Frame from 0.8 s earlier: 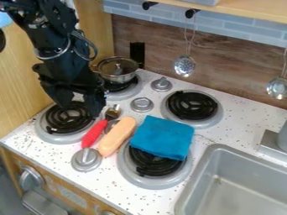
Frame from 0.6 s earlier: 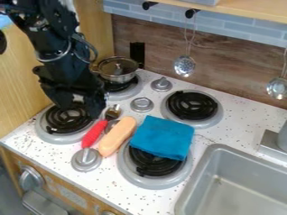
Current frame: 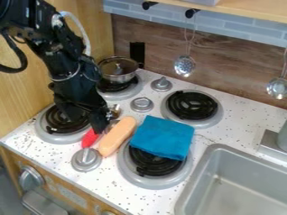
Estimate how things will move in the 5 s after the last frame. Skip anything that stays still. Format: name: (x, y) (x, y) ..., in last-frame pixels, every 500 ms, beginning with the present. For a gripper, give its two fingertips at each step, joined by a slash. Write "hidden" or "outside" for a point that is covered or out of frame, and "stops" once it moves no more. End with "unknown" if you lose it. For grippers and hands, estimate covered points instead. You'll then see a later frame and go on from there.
tan toy bread roll: (117, 136) (117, 136) (117, 136) (117, 136) (117, 136) (116, 135) (117, 129) (114, 105) (116, 92) (135, 89) (147, 91)
black robot gripper: (74, 121)/(99, 133) (82, 124)/(103, 136) (91, 127)/(113, 139) (100, 131)/(122, 142) (101, 134)/(124, 145) (102, 133)/(122, 144) (104, 129)/(123, 139) (103, 106)/(123, 113) (107, 95)/(125, 99) (126, 93)/(144, 97) (138, 95)/(156, 98)

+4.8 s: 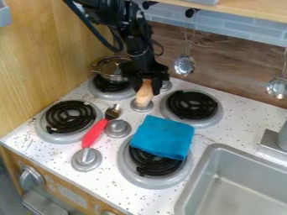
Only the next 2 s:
tan toy bread roll: (146, 88) (148, 95) (150, 103) (149, 108) (149, 109)
black robot gripper: (137, 92)/(156, 95) (139, 99)/(157, 103) (140, 106)/(159, 110) (134, 101)/(157, 106) (125, 92)/(152, 98)

